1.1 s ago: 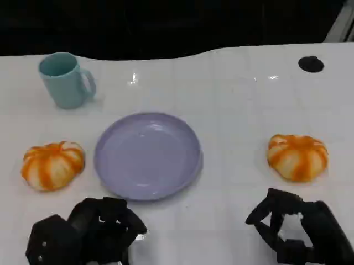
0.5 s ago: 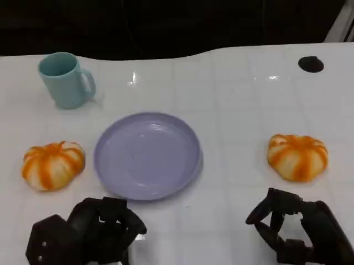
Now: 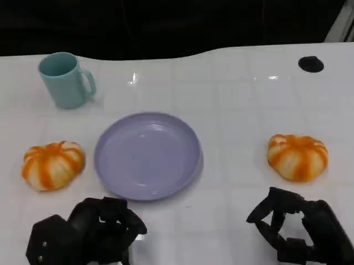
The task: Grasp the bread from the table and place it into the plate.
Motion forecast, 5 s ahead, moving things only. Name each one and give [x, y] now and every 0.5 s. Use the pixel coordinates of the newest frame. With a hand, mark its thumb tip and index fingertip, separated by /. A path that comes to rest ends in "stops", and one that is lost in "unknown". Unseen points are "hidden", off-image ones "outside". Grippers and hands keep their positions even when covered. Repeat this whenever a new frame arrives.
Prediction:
orange striped bread roll: [298, 157] [298, 157] [298, 157] [298, 157] [298, 157] [296, 154] [294, 151] [291, 147] [264, 138] [211, 131] [179, 143]
left robot hand: [127, 264]/[146, 232] [128, 264]/[147, 232] [129, 264]/[147, 232] [129, 264]/[148, 232] [131, 264]/[149, 233] [131, 264]/[149, 233] [131, 264]/[150, 234] [131, 264]/[150, 234] [132, 264]/[151, 234] [134, 264]/[152, 234] [135, 264]/[154, 235]
right robot hand: [256, 222]/[247, 221] [271, 207]/[261, 182] [286, 192]/[275, 143] [290, 188]/[277, 134] [291, 193]/[278, 141] [289, 182]/[277, 144] [286, 172]/[277, 146] [280, 171]/[274, 147] [255, 165]/[248, 140] [208, 160]/[197, 134] [177, 171]/[164, 145]

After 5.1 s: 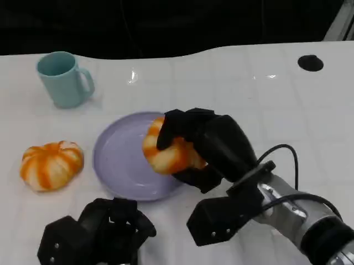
orange striped bread roll: [174, 146] [168, 154] [163, 166] stops
left robot hand: [135, 264]/[155, 235] [136, 264]/[155, 235] [137, 264]/[156, 235] [137, 264]/[158, 233] [138, 264]/[159, 232] [140, 263]/[155, 231] [146, 260]/[149, 227] stops
right robot hand: [171, 174]/[159, 148] [161, 172]/[145, 137] [151, 172]/[132, 123] [172, 186]/[152, 130] [201, 199]/[183, 142] [236, 206]/[220, 160] [254, 214]/[237, 178] [256, 222]/[240, 199] [257, 228]/[244, 218] [259, 233]/[250, 231] [260, 231]/[252, 229]

